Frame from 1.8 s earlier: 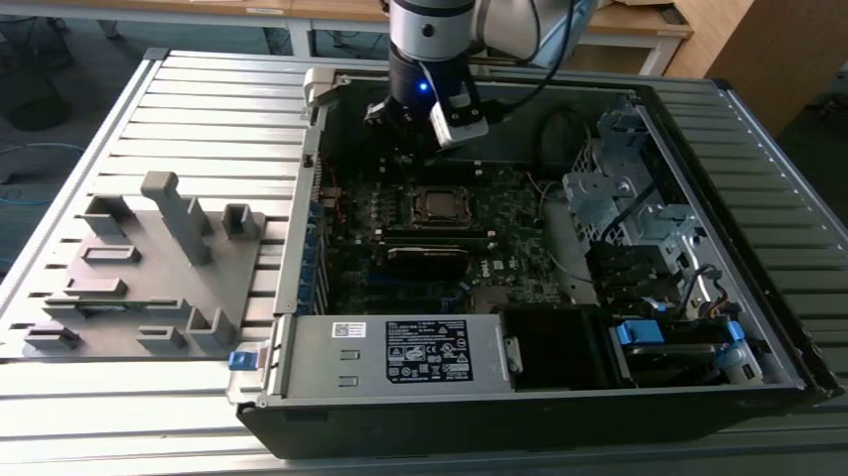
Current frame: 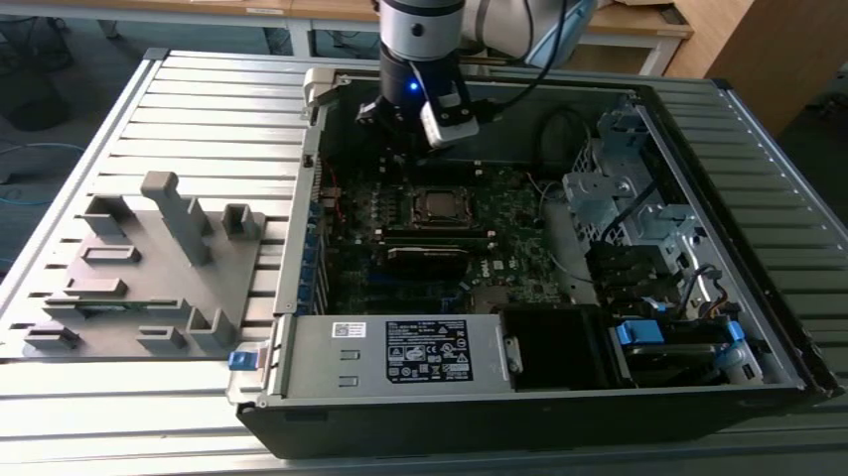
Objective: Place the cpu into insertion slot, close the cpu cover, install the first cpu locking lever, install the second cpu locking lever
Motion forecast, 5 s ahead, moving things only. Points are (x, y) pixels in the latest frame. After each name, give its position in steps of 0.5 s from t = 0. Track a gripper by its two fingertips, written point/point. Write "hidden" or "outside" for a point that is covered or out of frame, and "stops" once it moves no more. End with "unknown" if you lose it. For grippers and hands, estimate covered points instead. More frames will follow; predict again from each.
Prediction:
gripper: (413, 178)/(413, 178) (411, 178)/(411, 178) (411, 178)/(411, 178) (410, 178)/(410, 178) (408, 178)/(408, 178) (405, 178)/(405, 178) (402, 178)/(402, 178) (398, 178)/(398, 178) (398, 178)/(398, 178) (397, 176)/(397, 176) (395, 171)/(395, 171)

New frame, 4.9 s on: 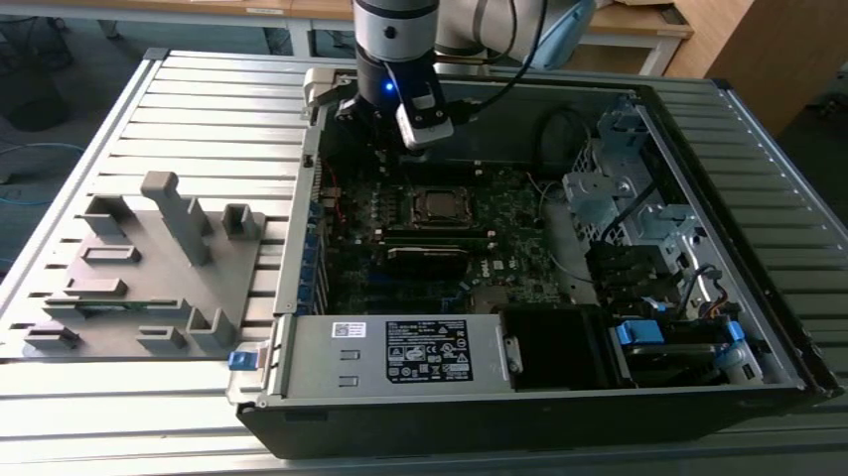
gripper: (395, 172)/(395, 172) (394, 167)/(394, 167) (393, 164)/(393, 164) (393, 164)/(393, 164) (391, 164)/(390, 164) (389, 159)/(389, 159) (387, 160)/(387, 160) (387, 155)/(387, 155) (389, 155)/(389, 155) (398, 156)/(398, 155) (410, 156)/(410, 156)

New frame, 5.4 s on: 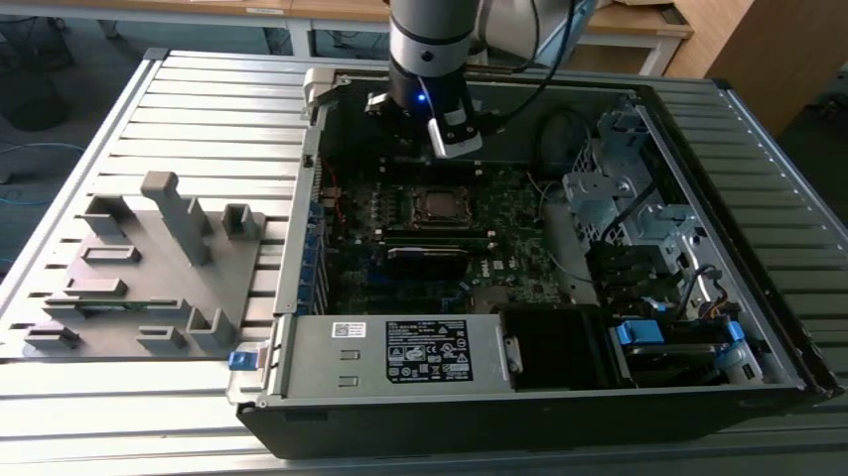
gripper: (420, 156)/(419, 156) (429, 156)/(429, 156) (437, 156)/(436, 156) (441, 156)/(441, 156) stops

